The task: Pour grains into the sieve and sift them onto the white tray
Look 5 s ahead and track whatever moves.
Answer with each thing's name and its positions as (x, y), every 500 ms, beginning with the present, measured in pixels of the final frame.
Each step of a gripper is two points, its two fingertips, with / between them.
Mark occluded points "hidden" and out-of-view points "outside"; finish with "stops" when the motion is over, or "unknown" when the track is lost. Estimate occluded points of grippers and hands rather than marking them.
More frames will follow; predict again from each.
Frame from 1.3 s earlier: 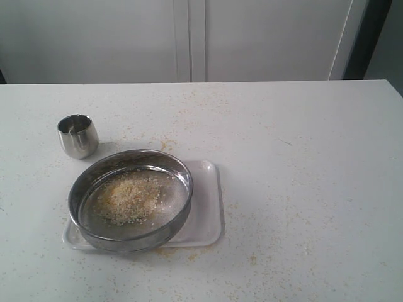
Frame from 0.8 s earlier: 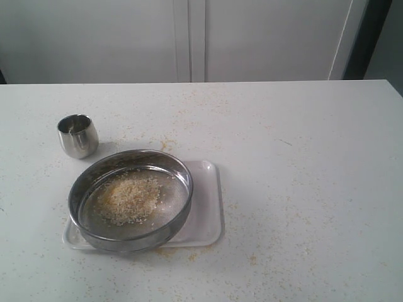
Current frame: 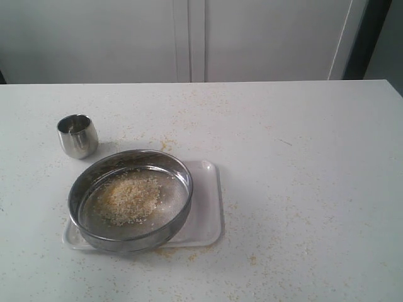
robot's right gripper: outside outside outside outside outside outside outside outside (337, 178)/(337, 178) (327, 156)/(327, 156) (278, 138)/(278, 138)

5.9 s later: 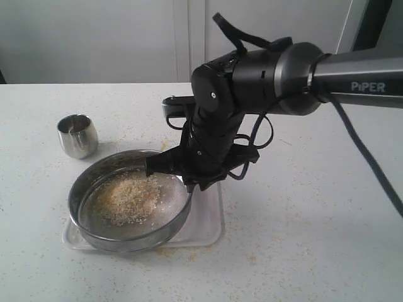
round steel sieve: (130, 200) (130, 200) (130, 201) (133, 201) (154, 192) (152, 188) (145, 187) (153, 183) (161, 180) (157, 178) (144, 180)
robot's right gripper: (188, 188)/(200, 187) (176, 193)/(195, 193) (179, 201)/(196, 200) (184, 197)/(189, 197) (206, 177)/(211, 177) (196, 184)/(200, 184) (203, 181)/(208, 181) (217, 174)/(221, 175) (213, 171)/(218, 172) (205, 166)/(210, 166) (218, 173)/(223, 174)

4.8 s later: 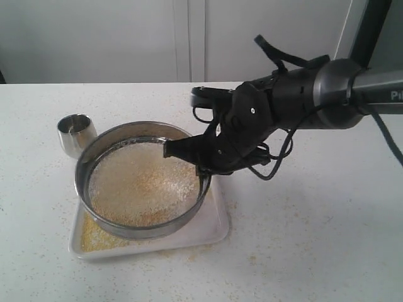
round steel sieve: (143, 180) (146, 179) (149, 178) (151, 177) (165, 169) (157, 177) (152, 183) (158, 179) (162, 176) (159, 176) (152, 183)
robot's right gripper: (202, 169)/(206, 170) (213, 173)/(217, 174) (213, 164)/(218, 165) (220, 166)/(224, 167) (219, 170)/(224, 171) (210, 178)/(215, 179) (215, 183)/(220, 183) (219, 181)/(224, 183) (203, 183)/(208, 184) (209, 179)/(214, 180) (214, 177)/(219, 179)

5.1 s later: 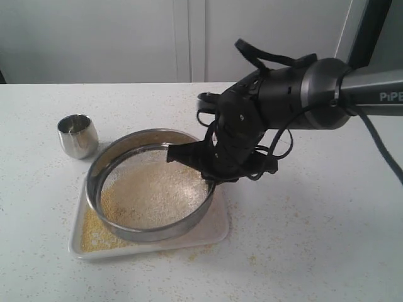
round steel sieve: (150, 185) (156, 171) (151, 176) (147, 181) (143, 187) (139, 194) (136, 202) (142, 198) (154, 182) (159, 180) (153, 180)
robot's right gripper: (210, 179)/(214, 179) (211, 175)/(216, 176) (207, 177)/(209, 177) (209, 178)/(212, 178) (218, 180)/(220, 180) (210, 179)/(213, 179) (219, 184)/(222, 184) (203, 186)/(205, 186) (211, 182)/(213, 183) (216, 177)/(219, 177) (198, 180)/(201, 180)

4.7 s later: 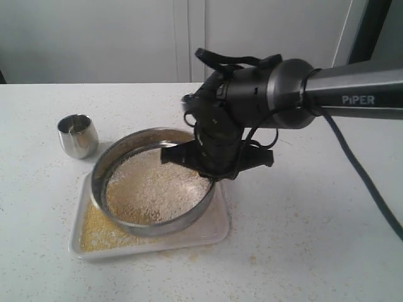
round steel sieve: (153, 182) (153, 178) (145, 187) (152, 178) (158, 169) (213, 148) (270, 125) (281, 125) (282, 131) (279, 140) (276, 146)
robot's right gripper: (210, 176)/(213, 176) (205, 176)/(207, 177) (204, 181)/(207, 181) (202, 182)/(204, 182) (215, 171)/(217, 171) (273, 145)/(276, 145) (328, 131)/(331, 132) (337, 136)/(340, 137) (330, 138)/(332, 138) (327, 149)/(329, 150) (312, 154)/(330, 161)

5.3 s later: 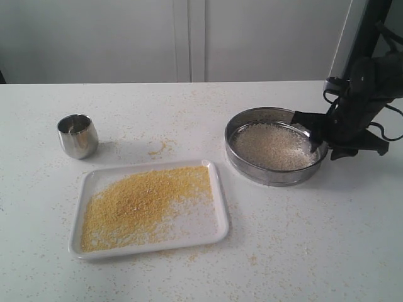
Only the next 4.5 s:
robot's right gripper: (314, 150)/(334, 158) (327, 128)/(350, 134) (348, 135)/(348, 136) (352, 115)/(352, 115) (372, 117)/(372, 117) (383, 143)/(383, 143) outside outside outside outside

